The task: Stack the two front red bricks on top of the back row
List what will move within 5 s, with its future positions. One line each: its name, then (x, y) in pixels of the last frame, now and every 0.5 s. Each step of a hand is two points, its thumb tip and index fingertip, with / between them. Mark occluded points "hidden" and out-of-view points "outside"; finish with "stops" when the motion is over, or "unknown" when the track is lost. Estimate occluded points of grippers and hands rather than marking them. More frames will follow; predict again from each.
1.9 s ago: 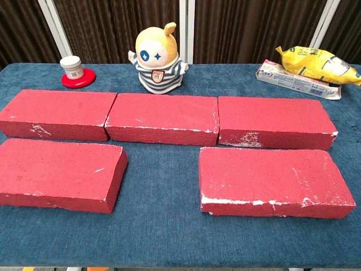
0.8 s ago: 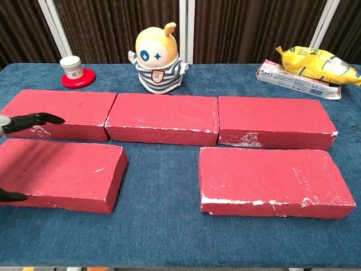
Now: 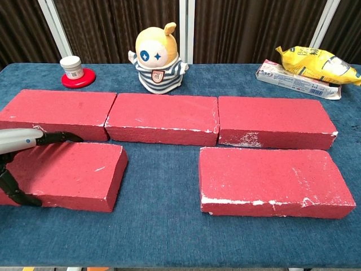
red foam brick: (56, 175) (58, 172) (58, 120) (76, 92) (98, 92) (102, 96) (103, 99) (103, 102) stops
left robot hand: (41, 204)/(83, 141) (47, 199)/(85, 139) (48, 147)/(82, 85) (72, 116)/(100, 60) (98, 112)/(123, 64) (102, 115)/(127, 69) (102, 117)/(127, 72) (102, 120)/(127, 75) stops

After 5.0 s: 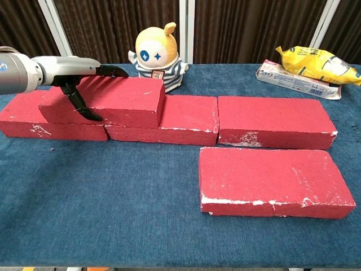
red foam brick with white chipped edge: (273, 183) (273, 183) (273, 183) (273, 183) (273, 183) (273, 183) (273, 183) (273, 183) (275, 183) (275, 160) (265, 98)
left robot hand: (102, 120)/(129, 76) (102, 118)/(128, 76) (101, 111)/(127, 68) (44, 102)/(69, 47) outside outside outside outside outside outside outside
right robot hand: outside outside outside outside (360, 192)/(303, 121) (308, 208)/(254, 139) (287, 215)/(241, 146) (285, 216)/(242, 147) (284, 215)/(242, 146) (285, 191)/(243, 120) (272, 121)/(237, 65)

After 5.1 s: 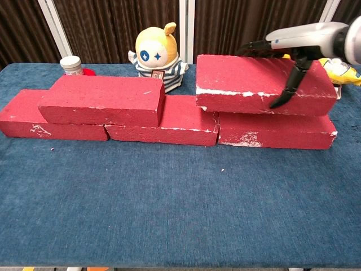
red foam brick with white chipped edge: (263, 86) (231, 99) (231, 102) (230, 104) (227, 104) (224, 104) (223, 104) (221, 104) stops
right robot hand: (270, 107)/(236, 54) (237, 116)/(204, 71) (237, 119)/(206, 73) (234, 122)/(206, 76) (229, 124)/(202, 78) (226, 123)/(200, 77) (225, 123)/(199, 77) (224, 123)/(197, 78) (223, 124)/(196, 78) (222, 125)/(195, 78) (222, 119)/(196, 71)

